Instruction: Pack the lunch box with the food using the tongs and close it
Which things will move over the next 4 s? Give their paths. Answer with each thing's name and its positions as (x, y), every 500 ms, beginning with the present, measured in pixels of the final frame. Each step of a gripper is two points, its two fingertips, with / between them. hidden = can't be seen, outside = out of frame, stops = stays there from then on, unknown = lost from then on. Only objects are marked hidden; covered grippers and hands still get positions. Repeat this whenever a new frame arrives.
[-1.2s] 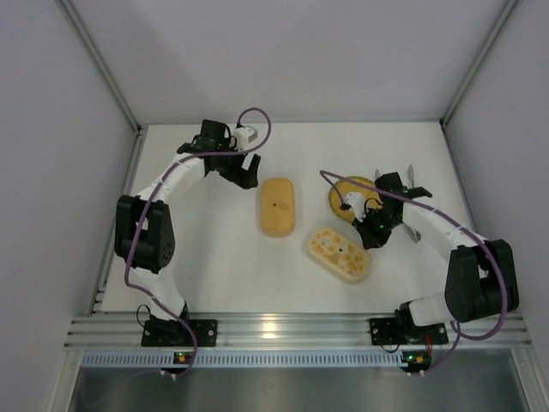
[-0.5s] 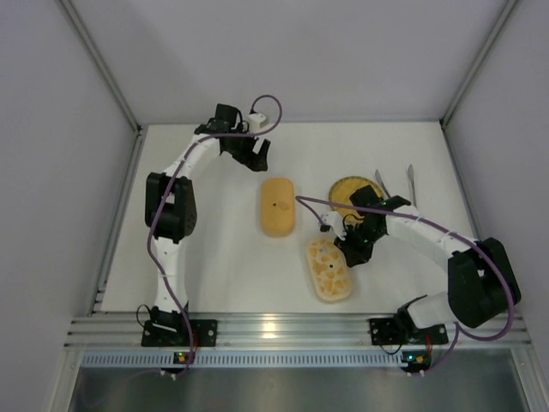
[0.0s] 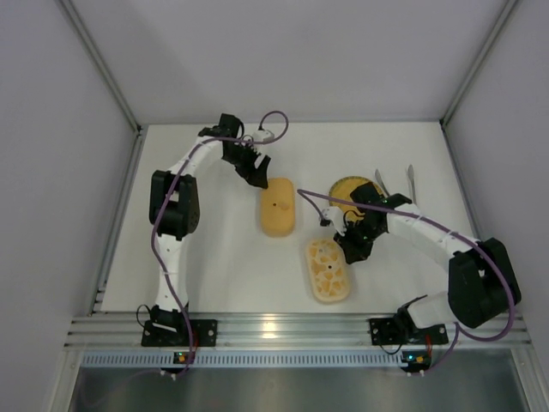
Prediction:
plain orange lunch box: (278, 207) (275, 209) (275, 209) (275, 209) (277, 228) (281, 257) (286, 266) stops
robot's left gripper: (256, 176)/(267, 187) (255, 203)/(262, 212) (260, 153)/(270, 167) (270, 174)/(276, 188) (274, 205)/(276, 215) (280, 229)/(283, 240) (280, 232)/(286, 249) (252, 162)/(267, 182) (184, 205)/(207, 208)
robot's right gripper: (348, 262)/(348, 261) (357, 241)/(358, 241) (358, 242)/(358, 241) (358, 242)/(359, 242) (359, 242)/(360, 242) (359, 242)/(360, 242) (358, 241)/(359, 240) (368, 217)/(371, 214) (375, 218)/(396, 212)

